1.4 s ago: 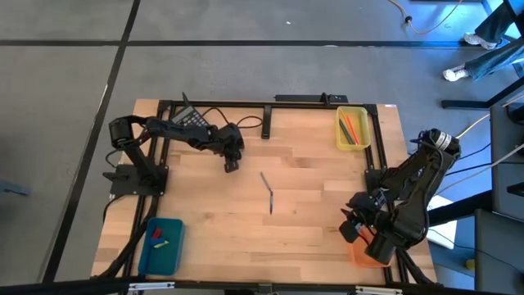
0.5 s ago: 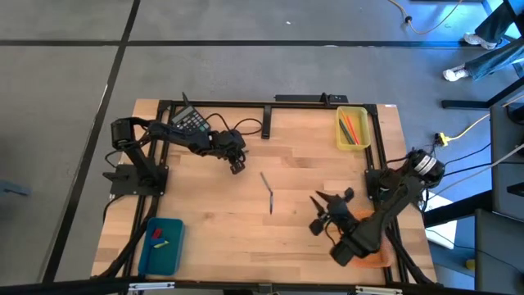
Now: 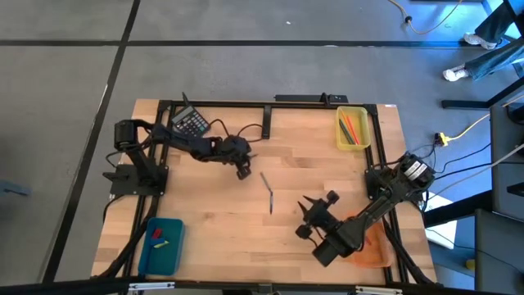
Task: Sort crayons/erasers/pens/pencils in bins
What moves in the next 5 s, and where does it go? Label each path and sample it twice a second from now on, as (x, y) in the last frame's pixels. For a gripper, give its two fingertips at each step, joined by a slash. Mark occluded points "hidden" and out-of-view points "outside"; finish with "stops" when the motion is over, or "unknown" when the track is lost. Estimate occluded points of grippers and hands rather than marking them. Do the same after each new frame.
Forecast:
brown pen: (250, 157) (256, 169) (262, 180) (268, 192) (275, 195) (301, 195) (341, 204) (355, 206) (353, 206) (348, 210) (343, 215)
robot's left gripper: (249, 158)/(250, 158) (263, 171)/(263, 171) (267, 182)/(267, 183) (266, 191)/(266, 192) (271, 198)/(271, 199) (294, 195)/(294, 197) (340, 202)/(340, 203) (355, 209)/(355, 210) (350, 207)/(350, 208) (348, 208)/(348, 209) (344, 220)/(344, 221)
robot's right gripper: (299, 201)/(304, 196) (285, 223)/(285, 219) (287, 204)/(287, 202) (276, 198)/(276, 196) (289, 183)/(290, 180) (327, 168)/(330, 156) (337, 160)/(341, 149) (339, 168)/(343, 157) (358, 191)/(359, 180) (356, 212)/(356, 202) (351, 219)/(350, 209)

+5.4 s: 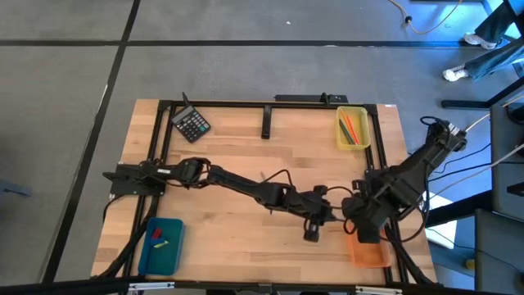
brown pen: (339, 220) (333, 208) (331, 194) hidden hidden hidden hidden hidden hidden hidden (359, 247)
robot's left gripper: (335, 218)/(335, 219) (330, 209)/(330, 209) (325, 188)/(325, 188) (322, 193)/(322, 193) (322, 198)/(321, 199) (319, 197)/(319, 197) (320, 193)/(318, 199) (316, 189)/(315, 198) (301, 185)/(300, 192) (285, 178)/(285, 186) (270, 174)/(270, 182)
robot's right gripper: (351, 220)/(350, 210) (349, 215)/(347, 204) (344, 208)/(344, 198) (337, 201)/(338, 191) (326, 206)/(326, 196) (322, 201)/(322, 196) (324, 201)/(324, 199) (365, 219)/(366, 216) (370, 233)/(370, 231) (372, 233)/(372, 231) (372, 239)/(373, 229)

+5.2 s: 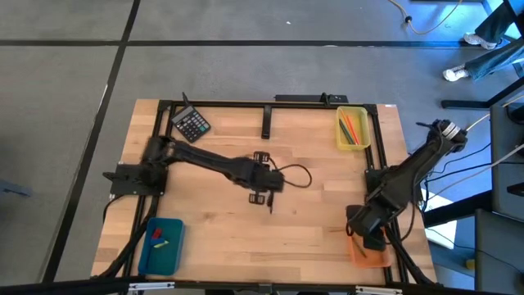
gray pen: hidden (265, 182) hidden hidden hidden hidden (272, 181) (267, 183) (262, 185) (260, 189) (260, 191)
robot's left gripper: (266, 172)/(266, 179) (269, 178)/(266, 184) (266, 180)/(264, 184) (263, 178)/(263, 180) (263, 178)/(263, 179) (268, 177)/(268, 177) (272, 181)/(272, 181) (260, 182)/(260, 183) (261, 186)/(261, 187) (260, 191)/(260, 192) (260, 190)/(260, 191)
robot's right gripper: (371, 237)/(371, 226) (346, 230)/(344, 218) (344, 226)/(342, 215) (336, 219)/(334, 208) (313, 203)/(313, 192) (296, 191)/(299, 181) (288, 192)/(290, 182) (281, 197)/(281, 186) (263, 200)/(262, 187) (261, 192)/(261, 180) (262, 197)/(261, 184)

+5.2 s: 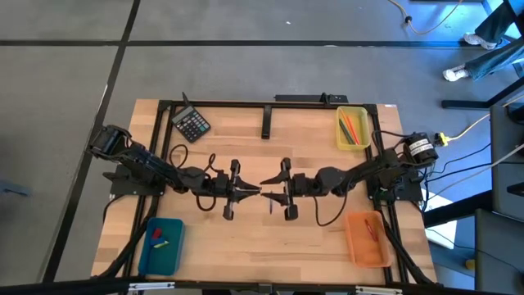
gray pen: (260, 191) (260, 191) (261, 194) (262, 196) (263, 199) (254, 198) (246, 198) (240, 197) hidden hidden hidden
robot's left gripper: (260, 190)/(260, 191) (260, 190)/(260, 192) (260, 190)/(260, 192) (261, 188)/(261, 194) (260, 182)/(261, 188) (253, 182)/(255, 187) (248, 185)/(252, 189) (238, 185)/(241, 189) (235, 190)/(238, 195) (238, 195)/(239, 200) (238, 200)/(238, 206)
robot's right gripper: (261, 194)/(260, 183) (259, 191)/(258, 183) (254, 190)/(253, 187) (262, 195)/(261, 193) (298, 204)/(298, 202) (294, 199)/(294, 195) (299, 196)/(299, 192) stops

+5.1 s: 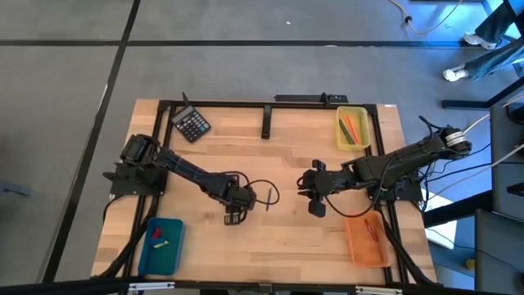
gray pen: hidden hidden hidden hidden hidden hidden hidden (284, 179) (289, 179) (293, 179) (294, 181)
blue pen: (269, 200) (264, 199) (260, 199) (255, 198) (251, 197) (247, 196) (243, 196) (238, 195) (235, 195) (231, 194) (227, 194)
robot's left gripper: (238, 199)/(238, 205) (235, 181)/(235, 187) (233, 183)/(233, 188) (232, 186)/(232, 188) (237, 184)/(237, 185) (248, 183)/(249, 184) (266, 180)/(266, 181) (282, 180)/(282, 180) (291, 181)/(291, 181) stops
robot's right gripper: (299, 194)/(299, 190) (298, 194)/(299, 190) (299, 194)/(299, 190) (297, 194)/(297, 190) (289, 196)/(290, 192) (286, 178)/(287, 175) (290, 169)/(291, 166) (297, 178)/(300, 171) (295, 182)/(296, 173) stops

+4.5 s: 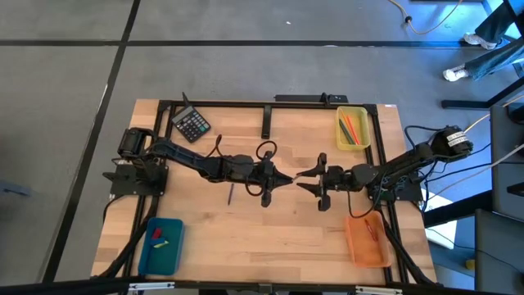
gray pen: (293, 179) (294, 181) (295, 180) (297, 177) (318, 179) (343, 201) hidden hidden hidden hidden (362, 238)
robot's left gripper: (293, 181)/(293, 182) (295, 180)/(295, 181) (295, 182)/(295, 183) (294, 178)/(294, 186) (281, 184)/(282, 191) (268, 186)/(269, 194) (249, 187)/(252, 194) (243, 179)/(247, 186) (241, 184)/(245, 190) (223, 187)/(228, 193) (221, 189)/(227, 193)
robot's right gripper: (297, 184)/(297, 175) (294, 184)/(293, 175) (294, 181)/(294, 178) (295, 174)/(295, 172) (316, 180)/(316, 178) (347, 210)/(347, 208) (364, 233)/(366, 231) (365, 236)/(367, 234) (356, 229)/(358, 223) (337, 203)/(338, 195) (323, 199)/(323, 191)

